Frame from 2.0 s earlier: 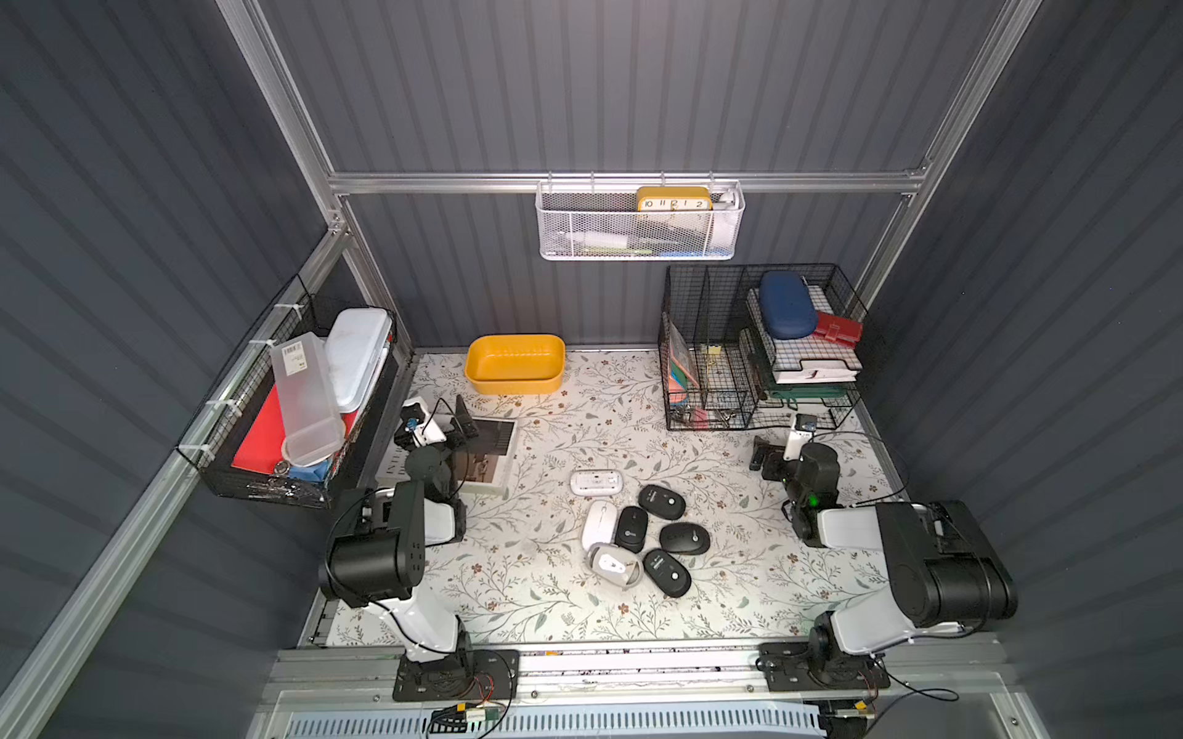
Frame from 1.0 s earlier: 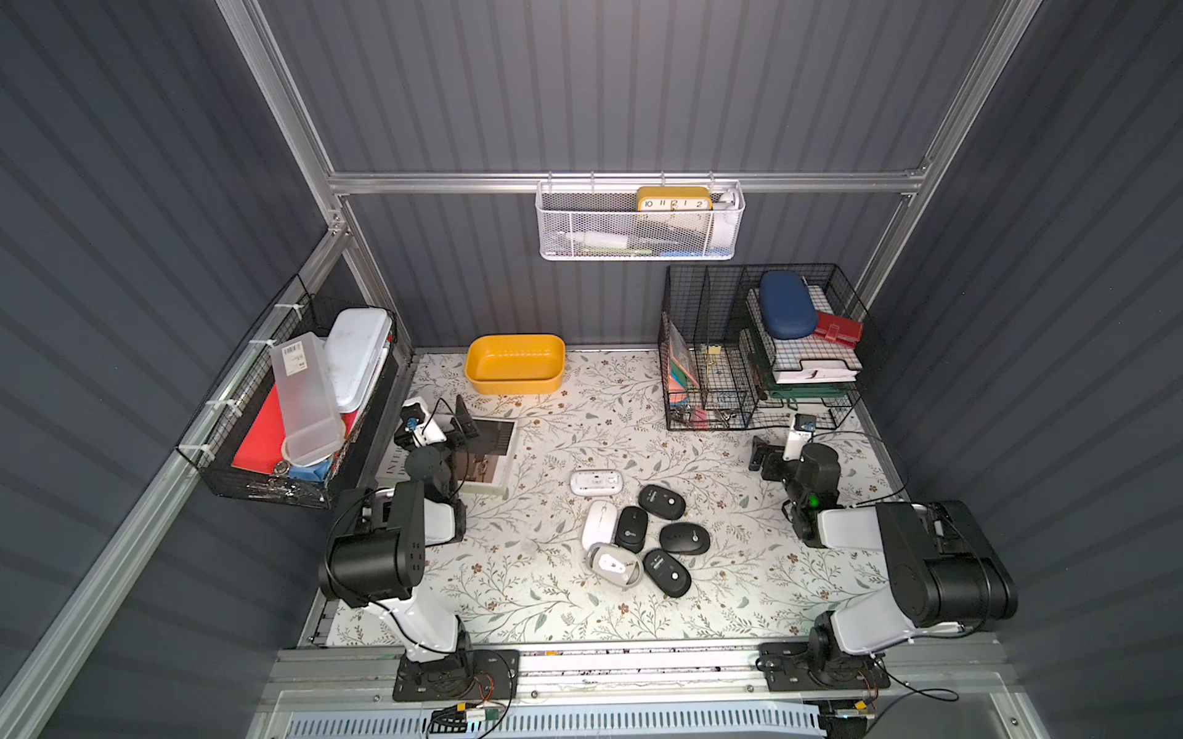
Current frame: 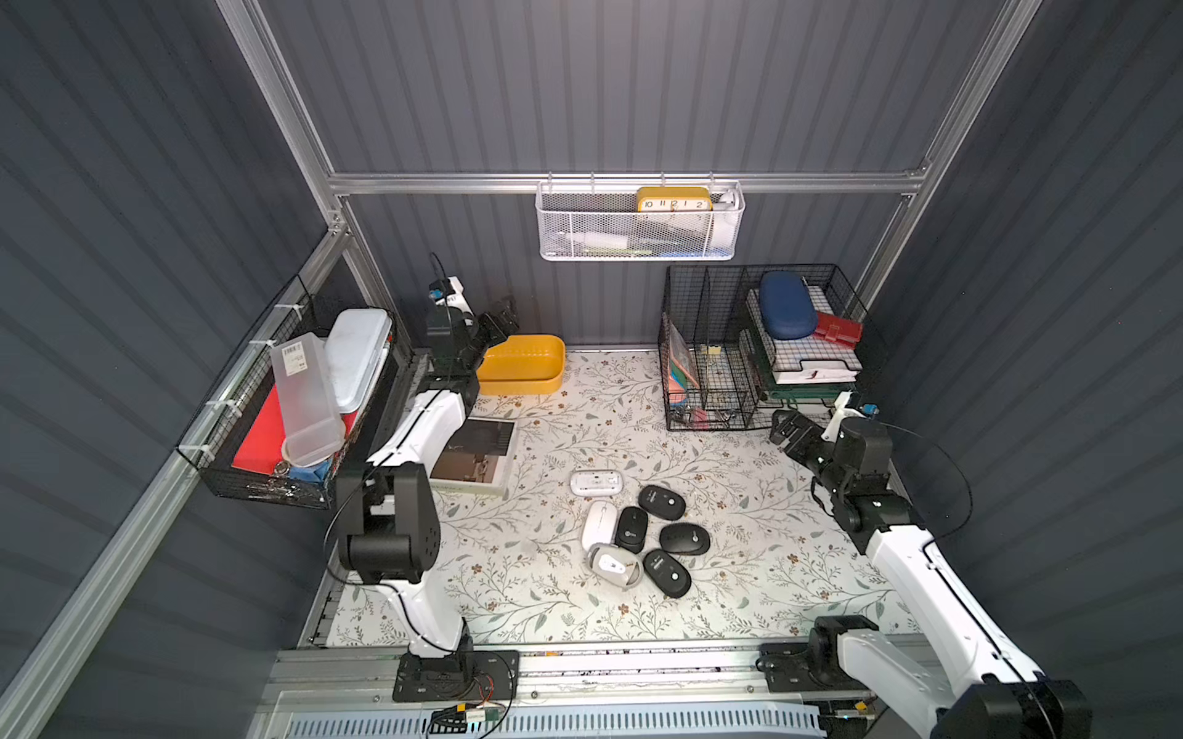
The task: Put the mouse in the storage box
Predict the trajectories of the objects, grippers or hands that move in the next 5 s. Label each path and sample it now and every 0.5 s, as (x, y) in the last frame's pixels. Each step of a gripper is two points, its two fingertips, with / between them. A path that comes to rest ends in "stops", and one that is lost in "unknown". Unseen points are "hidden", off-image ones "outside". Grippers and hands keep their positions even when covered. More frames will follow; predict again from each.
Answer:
yellow storage box: (516, 364) (516, 364) (516, 364) (521, 362) (532, 364) (545, 383) (564, 406) (595, 419) (610, 419) stops
robot's left gripper: (478, 313)/(513, 299) (518, 336)/(551, 323) (546, 364)/(579, 353) (564, 368)/(599, 362) (574, 389)/(610, 387) (581, 402)/(617, 401) (615, 420)/(653, 417) (651, 419)/(689, 411) (662, 413)/(698, 405) (612, 404)/(650, 397) (579, 423)/(617, 415)
robot's right gripper: (775, 413)/(811, 434) (760, 426)/(796, 446) (754, 425)/(789, 444) (752, 427)/(788, 446) (753, 428)/(788, 448) (753, 421)/(788, 441) (753, 421)/(788, 441) (753, 421)/(788, 441) (757, 419)/(792, 439) (732, 433)/(771, 445) (723, 439)/(764, 448)

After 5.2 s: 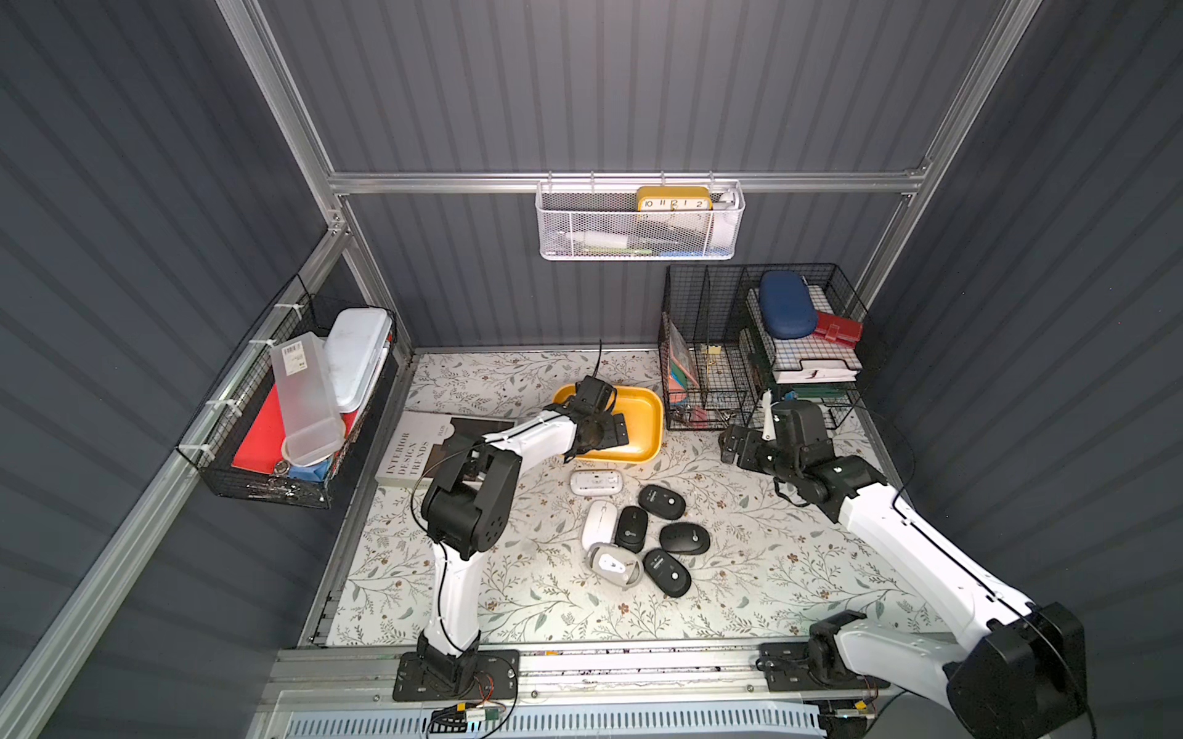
black mouse: (662, 501) (662, 501) (662, 501) (662, 501) (658, 500) (647, 496) (638, 490) (637, 486) (632, 481) (633, 476) (647, 472)
robot's left gripper: (584, 441)/(622, 434) (591, 424)/(630, 415) (551, 388)/(591, 371) (555, 404)/(594, 387) (556, 405)/(594, 387) (555, 404)/(592, 387) (553, 404)/(591, 386) (552, 405)/(590, 387) (550, 409)/(588, 391) stops
robot's right gripper: (720, 439)/(762, 446) (694, 451)/(735, 448) (657, 494)/(695, 483) (659, 495)/(691, 503) (656, 499)/(686, 509) (642, 495)/(665, 501) (640, 493)/(653, 493) (632, 490)/(650, 487) (625, 488)/(645, 482) (624, 488)/(649, 483) (640, 489)/(665, 484)

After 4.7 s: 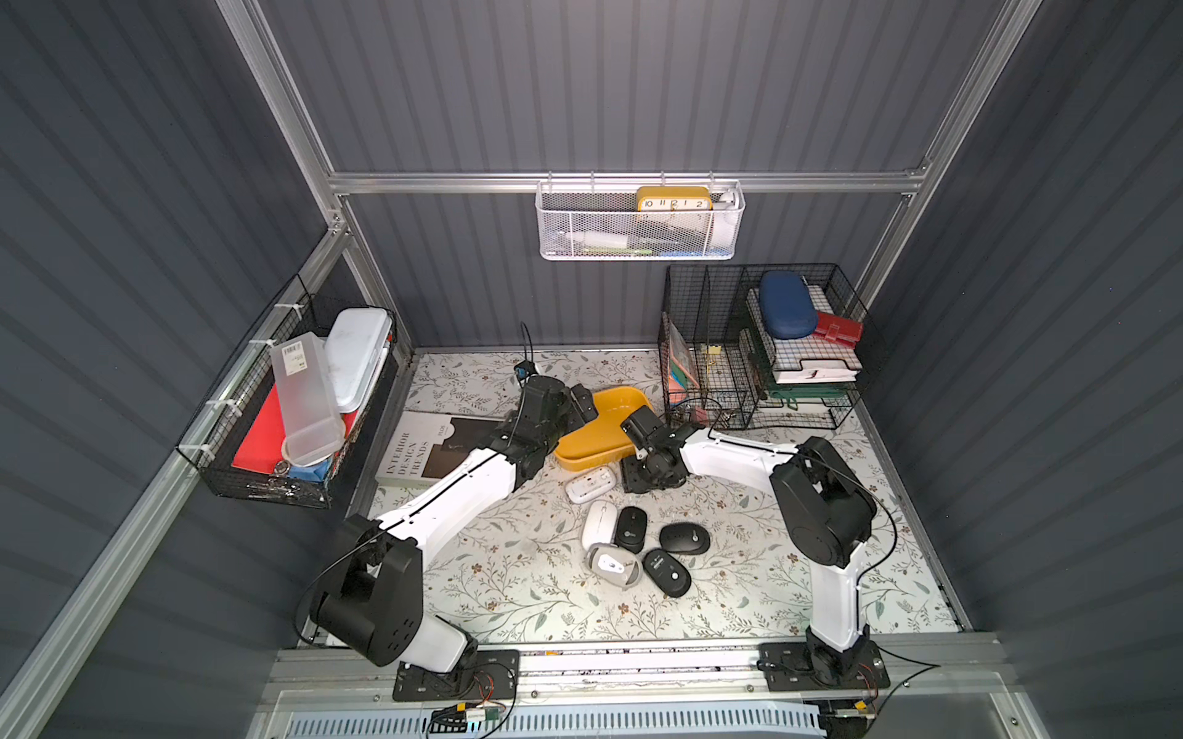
black mouse: (636, 473) (652, 468) (648, 450) (645, 443) (639, 426) (621, 382) hidden hidden hidden hidden hidden
robot's left gripper: (550, 411)/(588, 394) (568, 420)/(605, 408) (617, 435)/(642, 435) (638, 439)/(650, 440) (641, 434)/(648, 434) (611, 379)/(622, 379) (598, 407)/(609, 409) (595, 409)/(604, 411) (609, 410)/(621, 414) (612, 417)/(623, 420) (590, 426)/(601, 430)
robot's right gripper: (624, 484)/(649, 480) (642, 472)/(667, 466) (636, 457)/(659, 449) (631, 458)/(655, 448) (631, 456)/(663, 445) (681, 444)/(724, 441) (698, 451)/(742, 451) (695, 452)/(739, 453) stops

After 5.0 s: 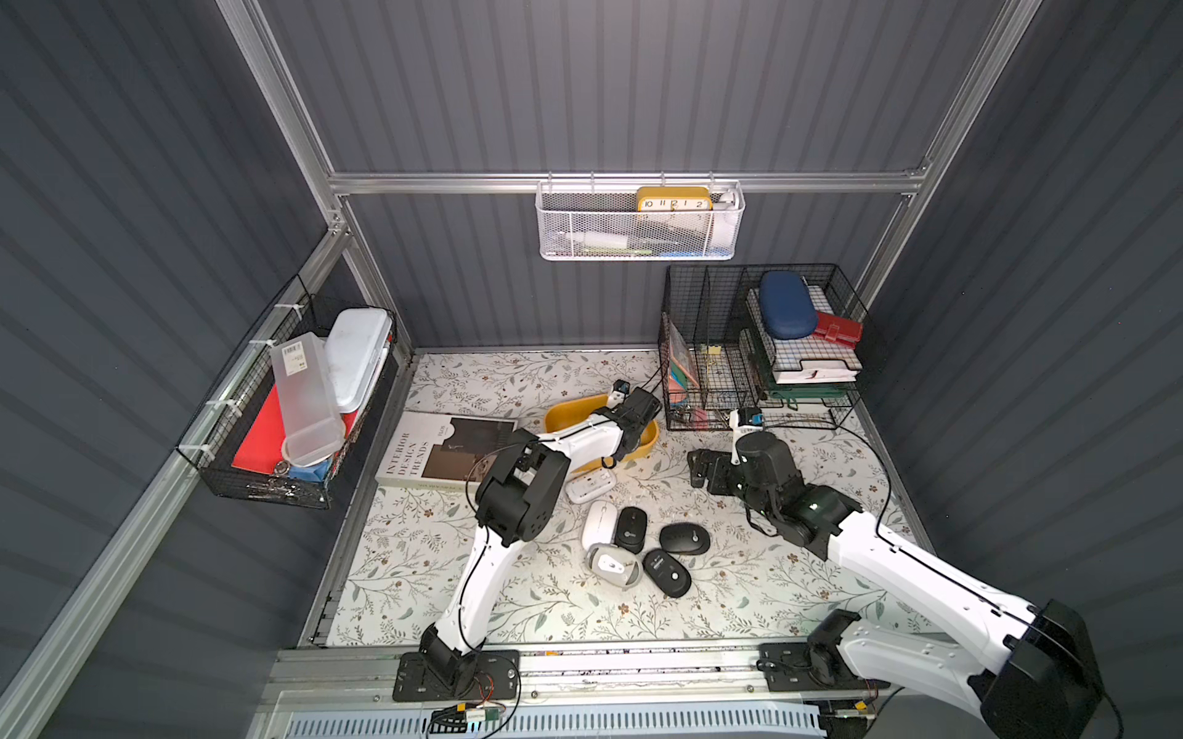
black mouse: (665, 573) (665, 573) (665, 573) (665, 573) (665, 573) (665, 573) (668, 577) (672, 585) (675, 584) (689, 492) (681, 455)
robot's left gripper: (593, 426)/(604, 429) (578, 422)/(595, 427) (588, 418)/(614, 425) (545, 377)/(582, 370) (565, 429)/(603, 424) (581, 429)/(621, 426) (580, 429)/(620, 425) (579, 430)/(620, 425) (581, 428)/(621, 424) (588, 416)/(630, 415) (642, 428)/(684, 443)
robot's right gripper: (689, 455)/(731, 457) (688, 456)/(729, 458) (686, 460)/(727, 461) (648, 469)/(687, 463) (659, 530)/(699, 520) (664, 579)/(699, 569) (654, 578)/(684, 569) (656, 576)/(674, 570) (662, 569)/(672, 565) (680, 477)/(691, 479) (675, 441)/(685, 446)

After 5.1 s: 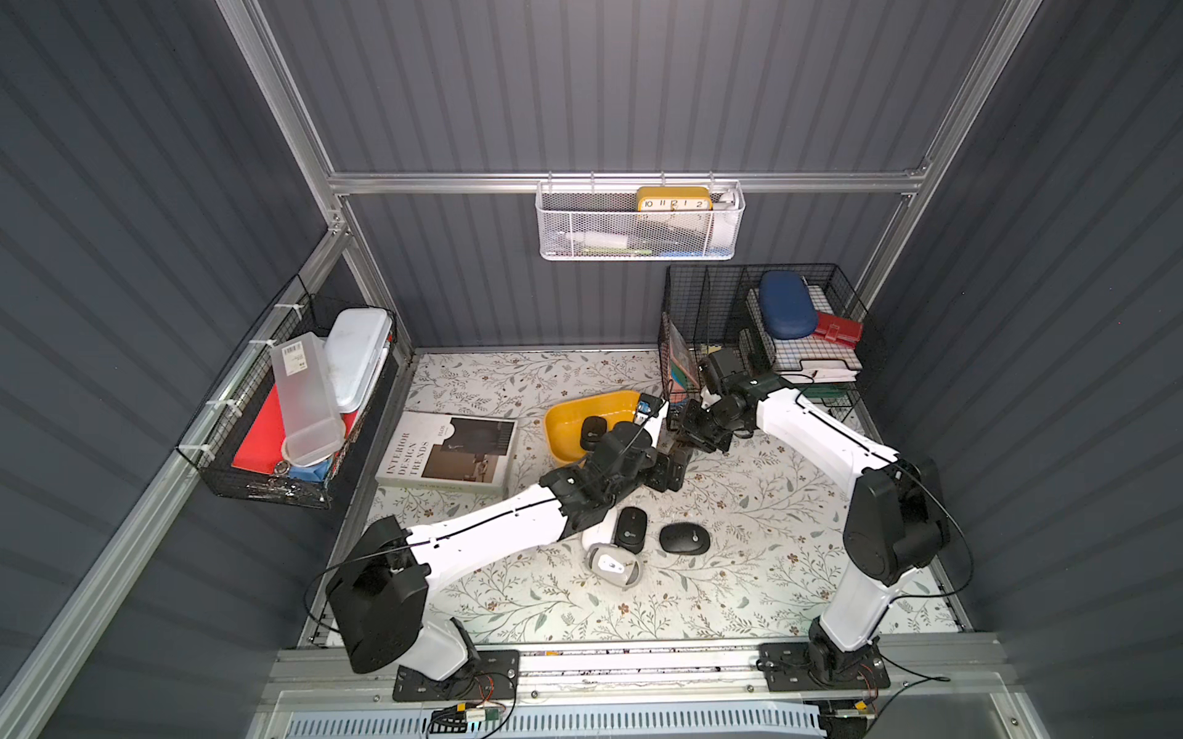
black mouse: (678, 445) (680, 445) (677, 434) (646, 417) (623, 419) hidden hidden hidden hidden (627, 430) (627, 430)
robot's left gripper: (650, 433)/(690, 450) (655, 439)/(687, 451) (649, 443)/(683, 455) (529, 409)/(571, 397) (516, 417)/(560, 400) (512, 417)/(556, 399) (507, 418)/(552, 400) (503, 421)/(548, 402) (508, 412)/(553, 393) (546, 413)/(591, 397) (568, 438)/(610, 425)
robot's right gripper: (676, 437)/(685, 442) (670, 437)/(679, 443) (670, 425)/(679, 431) (629, 404)/(640, 404) (617, 408)/(626, 401) (610, 410)/(616, 402) (611, 414)/(617, 406) (607, 426)/(620, 411) (598, 406)/(622, 389) (653, 445)/(687, 446) (672, 520)/(712, 511)

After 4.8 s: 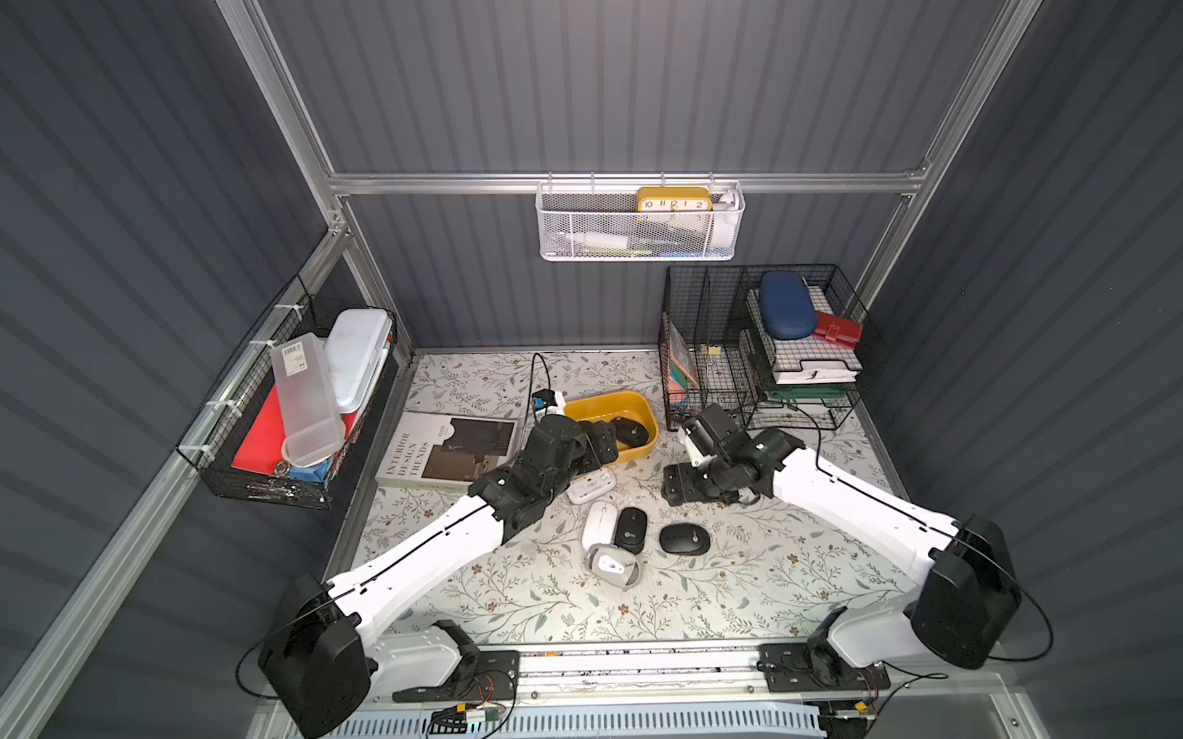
black mouse: (684, 538) (684, 538) (685, 538) (695, 551) (695, 551) (695, 550) (687, 538) (650, 475) (617, 421) (605, 429) (599, 433)
robot's left gripper: (568, 438)/(611, 426) (568, 437)/(610, 424) (564, 436)/(606, 423) (564, 436)/(606, 423) (565, 437)/(608, 424) (564, 434)/(607, 421) (552, 429)/(595, 415) (516, 425)/(555, 403) (511, 426)/(550, 403) (506, 428)/(545, 403) (495, 433)/(533, 405)
robot's right gripper: (663, 493)/(699, 488) (679, 544)/(720, 531) (680, 554)/(721, 536) (671, 539)/(712, 521) (673, 552)/(716, 539) (678, 558)/(712, 550) (679, 549)/(706, 543) (639, 464)/(666, 457) (607, 429)/(631, 423) (599, 441)/(621, 434) (589, 444)/(610, 436)

